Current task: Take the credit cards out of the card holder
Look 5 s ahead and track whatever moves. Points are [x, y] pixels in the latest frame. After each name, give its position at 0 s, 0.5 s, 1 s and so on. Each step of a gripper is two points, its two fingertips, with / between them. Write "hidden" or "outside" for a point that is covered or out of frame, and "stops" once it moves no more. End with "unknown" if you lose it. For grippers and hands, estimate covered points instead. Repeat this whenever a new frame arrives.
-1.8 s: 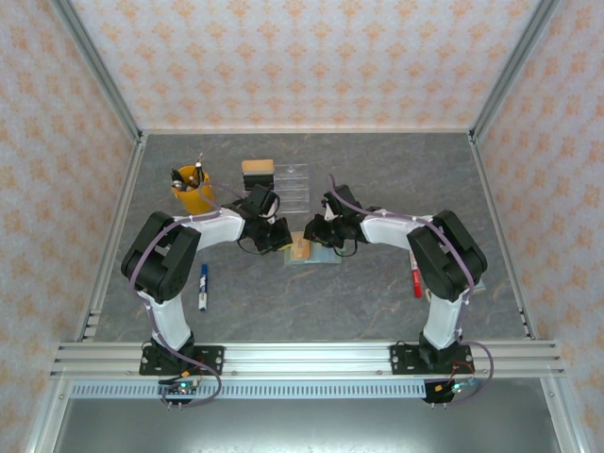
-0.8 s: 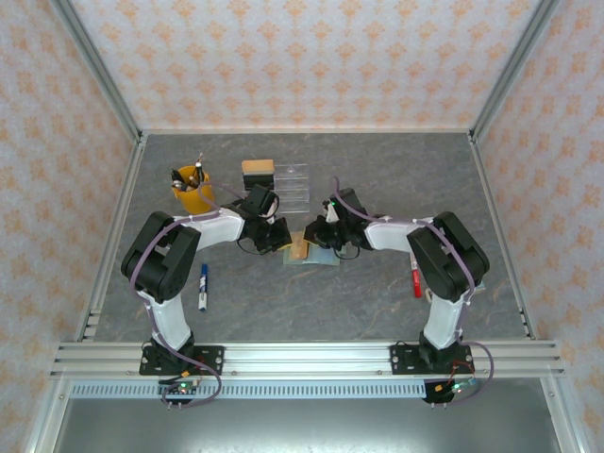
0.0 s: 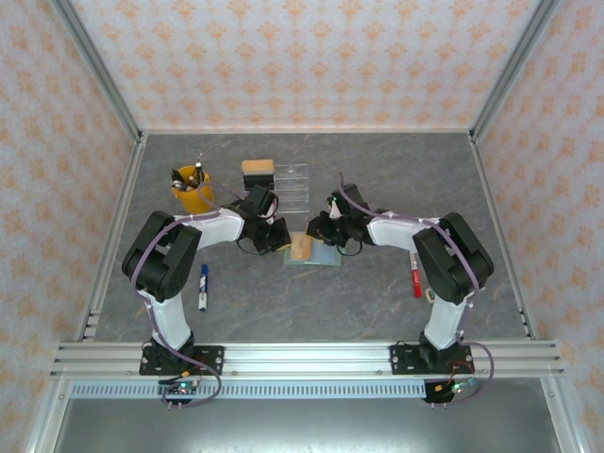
gold credit card: [301, 247] [301, 247] [301, 247] [300, 246] [300, 246] [306, 244] [311, 243] [321, 230] [320, 215] [316, 209] [287, 194]
robot's left gripper: [288, 245]/[288, 245] [288, 245]/[288, 245] [288, 245]/[288, 245] [288, 245]/[288, 245] [288, 245]/[288, 245] [288, 245]/[288, 245] [290, 242]/[290, 242] [286, 233]/[296, 228] [306, 208]/[315, 199] [313, 200]/[314, 200] [290, 184]/[290, 184]
robot's right gripper: [308, 233]/[312, 236] [308, 237]/[313, 240] [307, 237]/[312, 239] [304, 237]/[307, 238] [305, 235]/[307, 236] [310, 234]/[311, 235] [317, 235]/[318, 236] [327, 223]/[327, 224] [326, 203]/[327, 204] [325, 200]/[326, 202] [327, 186]/[343, 197]

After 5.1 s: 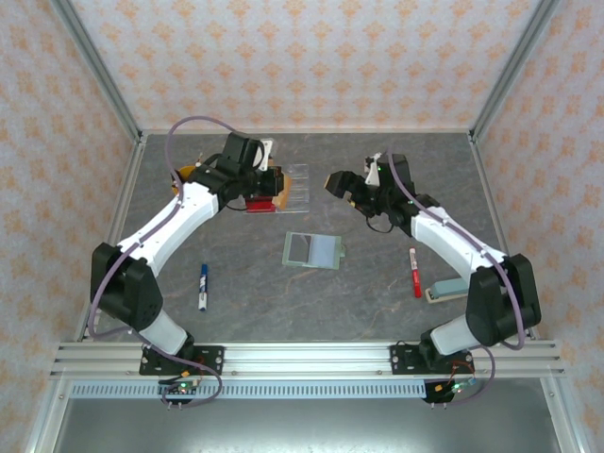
gold credit card: [280, 191] [261, 176] [261, 171] [262, 170] [275, 167] [286, 165] stops
clear acrylic card stand: [277, 188] [277, 188] [277, 188] [278, 187] [296, 185] [307, 183] stops
robot's left gripper: [282, 182]/[282, 182] [267, 163]/[267, 163] [258, 165]/[259, 165] [259, 166]/[259, 166] [264, 166]/[264, 166] [280, 158]/[280, 159] [291, 156]/[291, 156] [292, 159]/[292, 160] [291, 156]/[293, 160] [281, 144]/[292, 155] [232, 168]/[264, 173]
robot's right gripper: [328, 185]/[348, 199] [326, 190]/[349, 204] [304, 199]/[322, 206] [307, 200]/[324, 207] [328, 195]/[345, 201] [338, 193]/[358, 197] [331, 201]/[352, 212] [330, 201]/[347, 214] [330, 201]/[347, 214] [332, 202]/[350, 213] [302, 231]/[324, 235]

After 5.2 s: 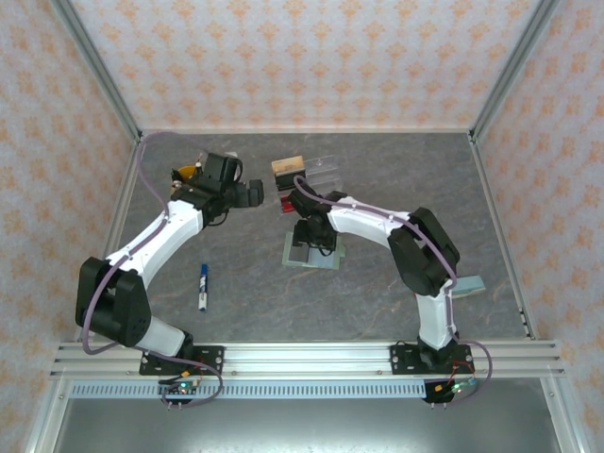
black credit card: [299, 248] [301, 248] [302, 248] [302, 248] [302, 248] [303, 248] [309, 249] [316, 249] [323, 250] stops
robot's left gripper: [221, 191]/[255, 189] [245, 226]/[267, 220] [285, 246]/[292, 243] [289, 250]/[294, 248] [291, 252]/[296, 250] [294, 253]/[299, 251] [305, 253]/[310, 251] [327, 250]/[337, 246] [306, 241]/[316, 237] [310, 248]/[317, 244] [314, 248]/[319, 245]
robot's right gripper: [302, 243]/[323, 245] [309, 245]/[321, 246] [312, 245]/[321, 247] [313, 246]/[321, 247] [313, 245]/[321, 247] [312, 245]/[320, 246] [320, 237]/[330, 240] [344, 225]/[358, 232] [336, 235]/[344, 238] [330, 243]/[336, 246] [330, 245]/[336, 248]

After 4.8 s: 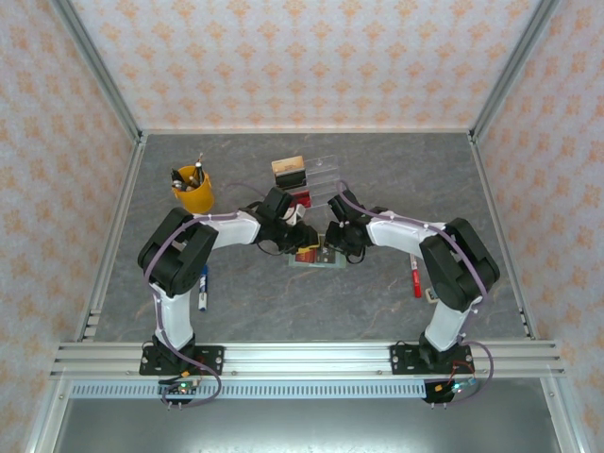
black credit card: [326, 250] [325, 249] [324, 249] [308, 245] [287, 216] [281, 198] [286, 191] [291, 184] [291, 180] stops
robot's left gripper: [312, 248]/[319, 245] [314, 248]/[319, 246] [316, 247]/[318, 246] [306, 241]/[306, 241] [280, 219]/[280, 219] [283, 181]/[283, 181] [295, 171]/[295, 171] [292, 174]/[293, 175] stops
robot's right gripper: [330, 245]/[336, 247] [329, 245]/[335, 247] [327, 245]/[332, 247] [330, 244]/[336, 247] [333, 220]/[348, 227] [335, 214]/[365, 226] [347, 212]/[376, 226] stops

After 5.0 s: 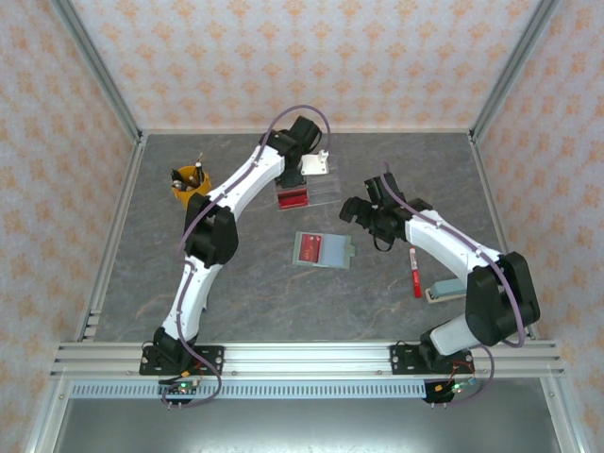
robot's left gripper: [291, 174]/[291, 176] [287, 160]/[292, 175] [260, 150]/[281, 166] [230, 195]/[265, 198] [242, 214]/[275, 209] [262, 233]/[286, 226] [289, 245]/[295, 243] [292, 249]/[293, 249] stops
robot's right gripper: [348, 215]/[377, 229] [346, 215]/[375, 229] [323, 231]/[343, 238] [311, 235]/[323, 240] [310, 234]/[322, 240] [306, 235]/[316, 240] [307, 238]/[315, 242] [309, 240]/[316, 243] [310, 241]/[315, 243] stops

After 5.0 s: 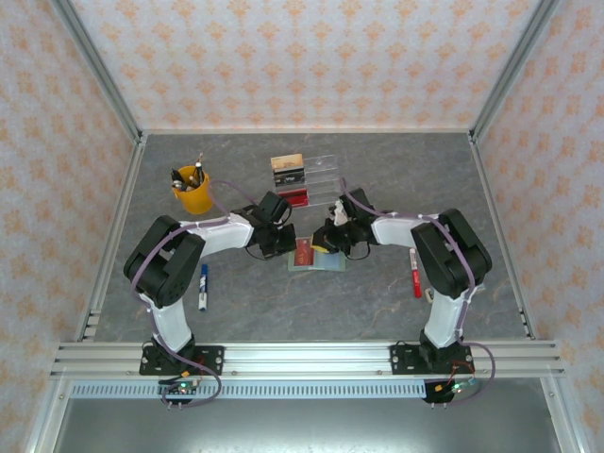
red credit card: [304, 252] [309, 251] [318, 246] [324, 235] [317, 223] [316, 215] [309, 220] [303, 202] [295, 202] stops
robot's left gripper: [292, 248]/[292, 248] [292, 248]/[293, 248] [293, 248]/[293, 248] [288, 233]/[301, 227] [306, 221]/[319, 209] [312, 214]/[316, 209] [306, 218]/[306, 217] [300, 200]/[301, 200] [298, 200]/[298, 200] [294, 191]/[294, 191] [293, 192]/[293, 192]
robot's right gripper: [311, 245]/[313, 246] [315, 244]/[315, 244] [327, 241]/[327, 242] [334, 231]/[334, 231] [325, 216]/[325, 216] [326, 207]/[326, 207] [327, 211]/[339, 219] [341, 213]/[368, 226] [346, 215]/[374, 227] [344, 217]/[373, 229] [342, 215]/[370, 229]

